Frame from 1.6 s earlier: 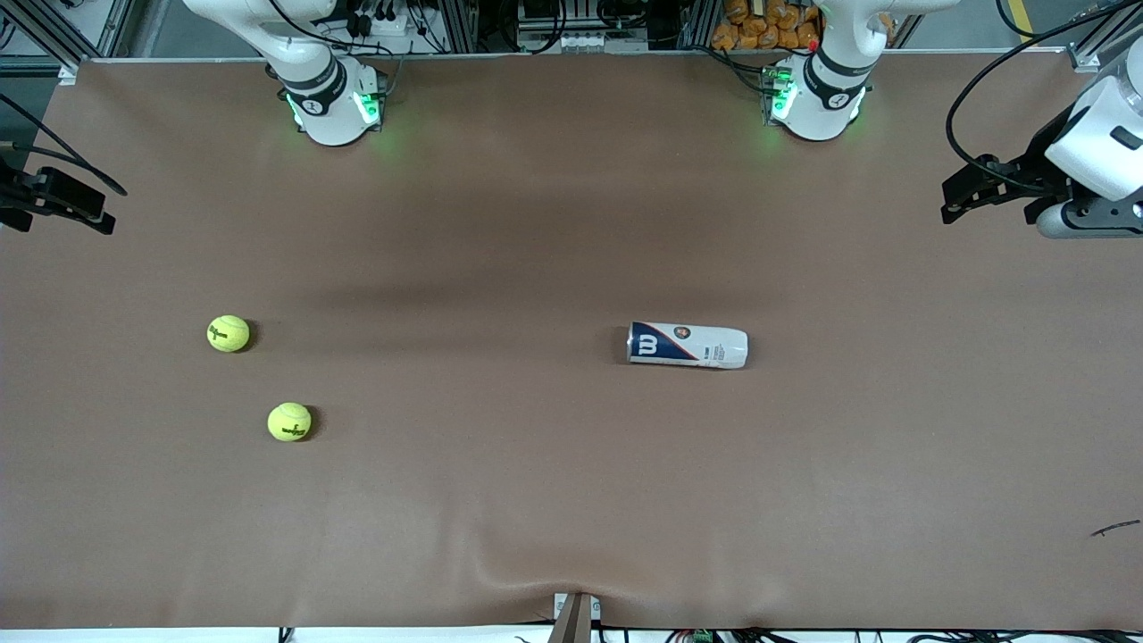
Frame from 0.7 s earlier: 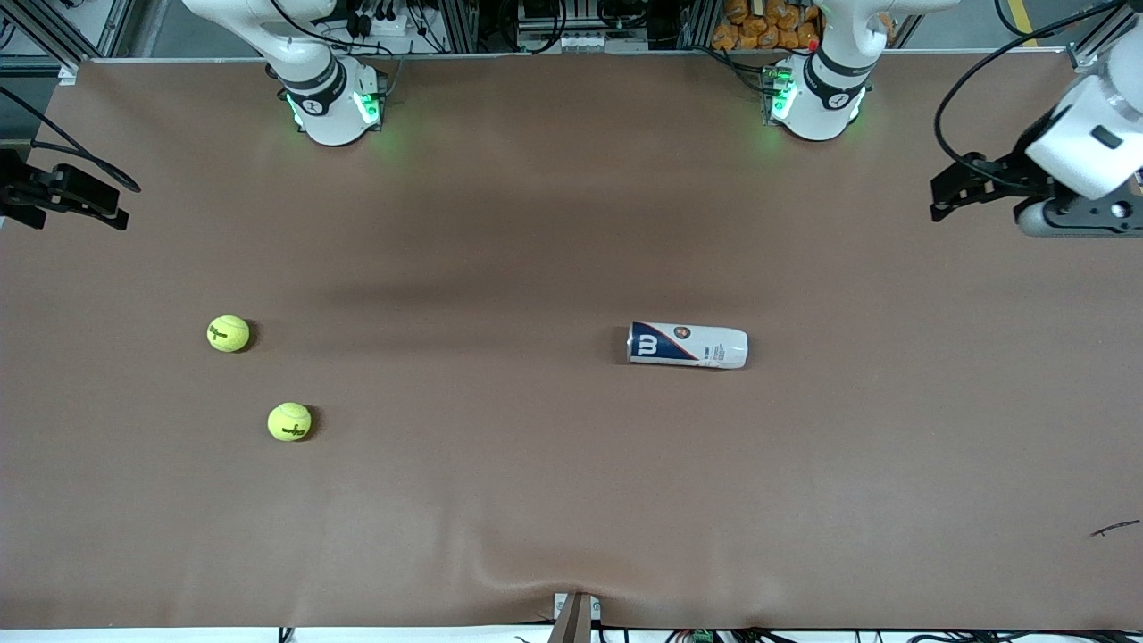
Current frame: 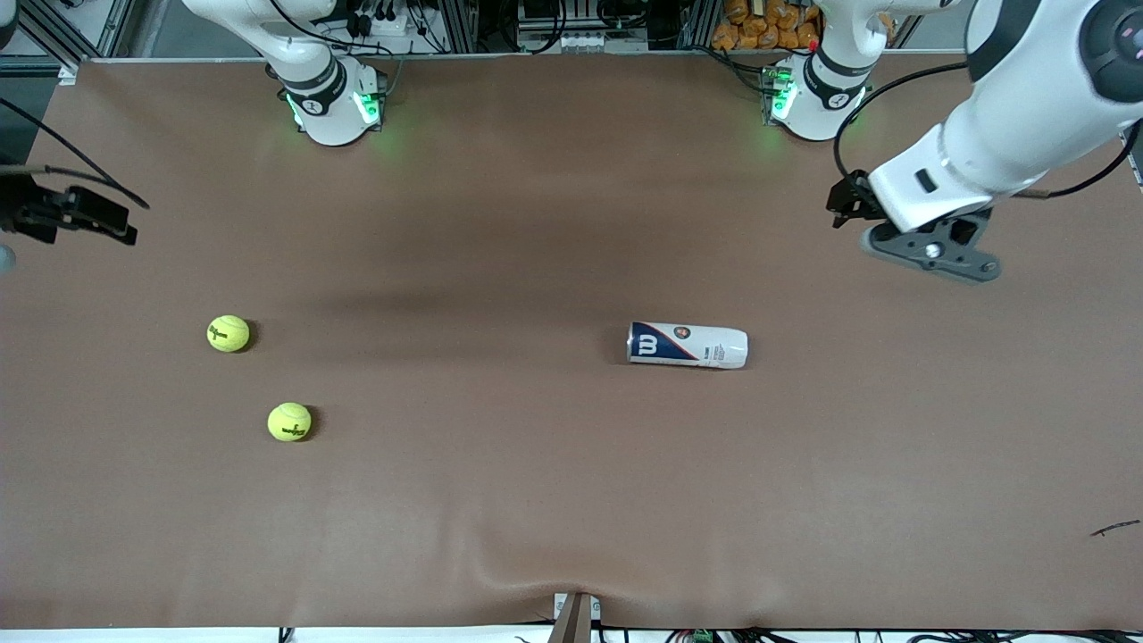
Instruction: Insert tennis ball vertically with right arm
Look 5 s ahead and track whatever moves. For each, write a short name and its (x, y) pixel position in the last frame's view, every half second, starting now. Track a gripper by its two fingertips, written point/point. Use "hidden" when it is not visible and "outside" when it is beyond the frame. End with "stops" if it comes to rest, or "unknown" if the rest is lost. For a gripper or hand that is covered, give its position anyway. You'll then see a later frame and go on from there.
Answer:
robot's left gripper: (838, 223)/(906, 244) (782, 224)/(835, 265) (756, 264)/(779, 320) (736, 285)/(746, 341) (713, 305)/(715, 358) (692, 312)/(692, 362) (689, 324)/(687, 372) (685, 322)/(682, 367) (683, 322)/(680, 366) (688, 328)/(683, 368) (685, 339)/(680, 367)
robot's right gripper: (58, 237)/(133, 239) (91, 278)/(155, 283) (87, 278)/(148, 286) (99, 276)/(159, 284) (113, 276)/(171, 283) (139, 278)/(192, 286) (161, 291)/(210, 299) (176, 307)/(220, 316) (203, 318)/(242, 329) (206, 320)/(243, 334) (206, 326)/(242, 341)

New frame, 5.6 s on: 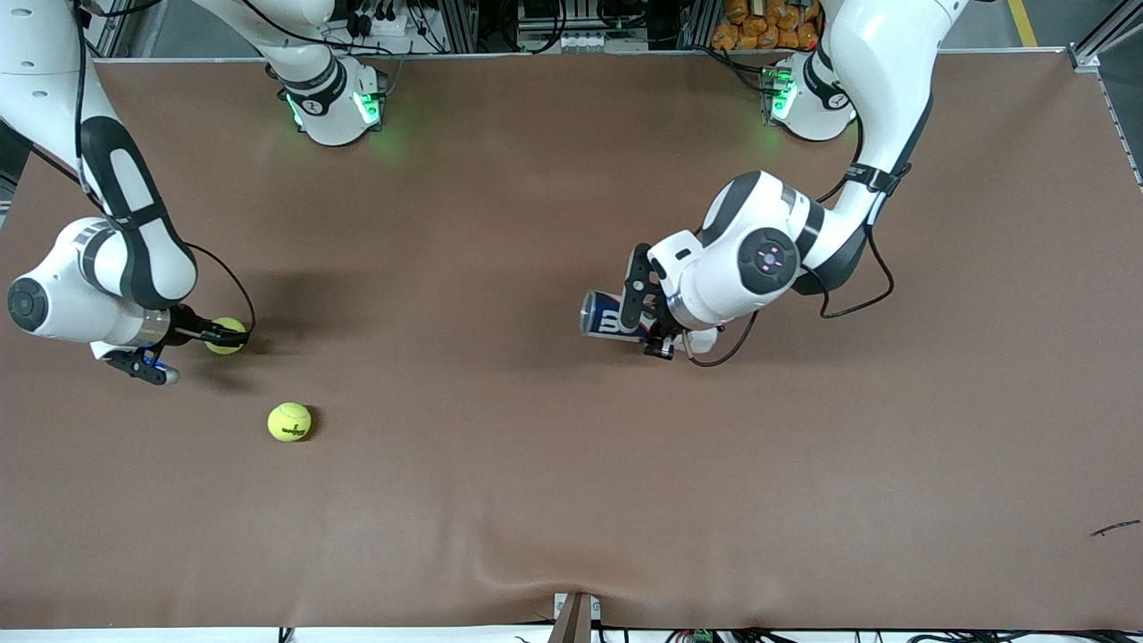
white and blue tennis ball can: (648, 323) (607, 307) (564, 296) (529, 294) stops
yellow tennis ball: (225, 336) (211, 336) (190, 326) (196, 314) (276, 295) (386, 271) (472, 259) (505, 270) (517, 279) (516, 286) (520, 291)
robot's left gripper: (651, 309)/(645, 341) (615, 294)/(610, 327) (567, 284)/(562, 318) (534, 291)/(528, 323) (522, 284)/(516, 311) stops
robot's right gripper: (216, 325)/(243, 336) (205, 331)/(232, 341) (173, 318)/(202, 328) (181, 302)/(212, 312) (278, 283)/(315, 298) (377, 259)/(416, 275) (463, 240)/(499, 260) (498, 244)/(533, 263) (495, 247)/(535, 269) (482, 252)/(529, 279) (368, 292)/(416, 325)

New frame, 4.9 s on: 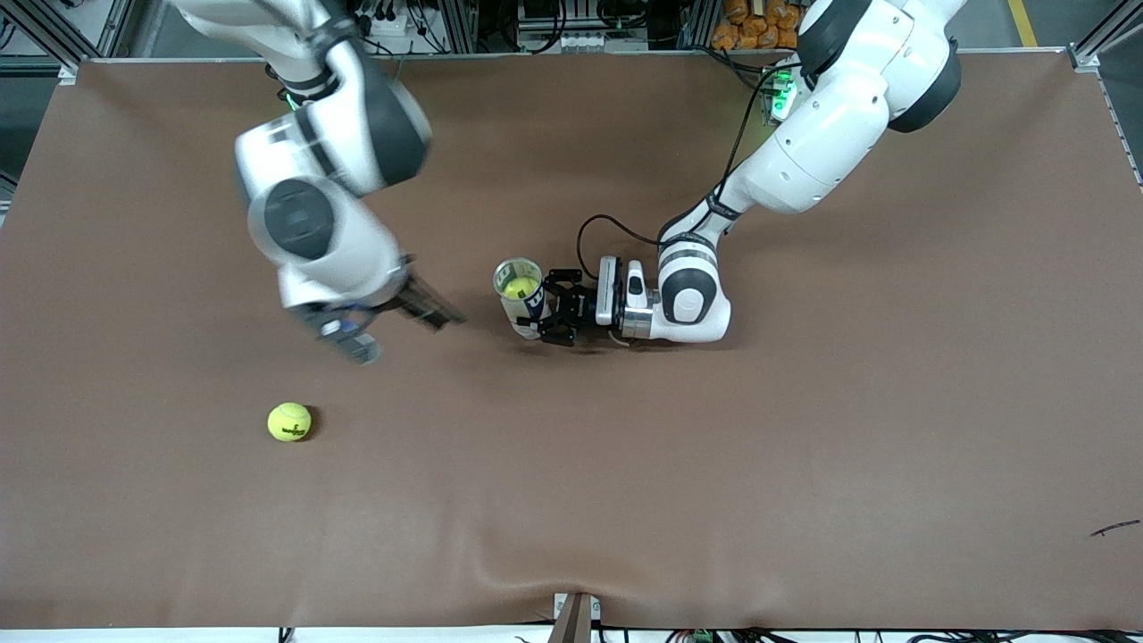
yellow tennis ball: (289, 422) (289, 422) (289, 422) (290, 422) (297, 418) (314, 406) (426, 308) (492, 266) (509, 273) (516, 282) (517, 286)
robot's right gripper: (388, 283)/(436, 316) (264, 372)/(310, 400) (258, 415)/(302, 437) (263, 413)/(304, 435) (276, 411)/(306, 428) (295, 400)/(326, 415) (416, 290)/(454, 304) (476, 250)/(513, 266) (495, 260)/(531, 276) (489, 263)/(538, 286) (403, 294)/(456, 313)

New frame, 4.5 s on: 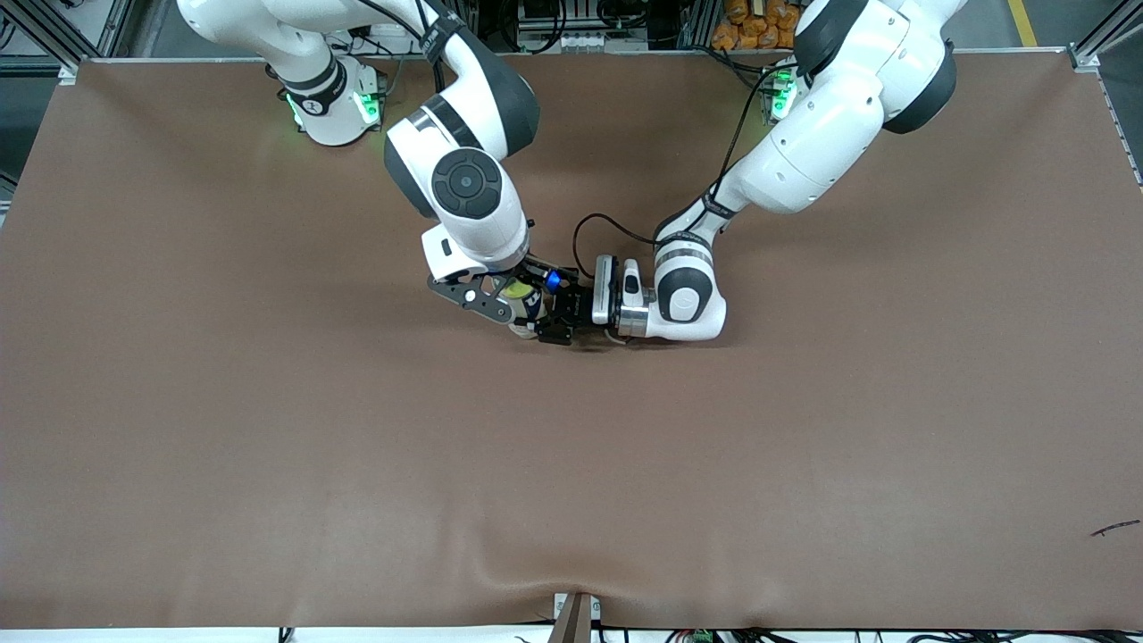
robot's left gripper: (518, 285)/(513, 320) (522, 281)/(516, 324) (526, 282)/(521, 327) (541, 278)/(537, 323) (577, 274)/(570, 319) (605, 280)/(596, 326) (641, 277)/(627, 325) (708, 263)/(694, 316) (779, 253)/(776, 312) (824, 230)/(852, 285) (845, 209)/(901, 237)
robot's right gripper: (490, 263)/(538, 285) (411, 291)/(464, 310) (271, 333)/(327, 343) (159, 261)/(220, 263) (79, 202)/(146, 201) (74, 215)/(146, 214) (68, 222)/(140, 221) (54, 215)/(127, 218) stops

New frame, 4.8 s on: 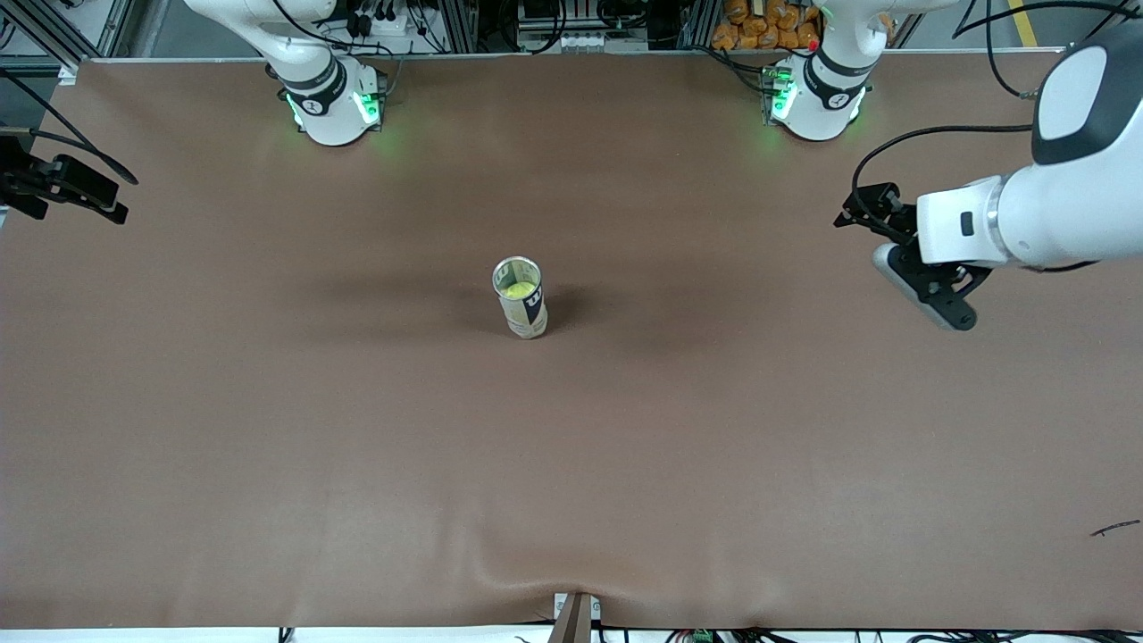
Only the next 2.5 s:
robot's left gripper: (839, 222)/(885, 264) (868, 176)/(933, 196) (939, 158)/(1019, 168) (936, 178)/(1011, 182) (951, 203)/(1018, 201) (969, 196)/(1038, 191)

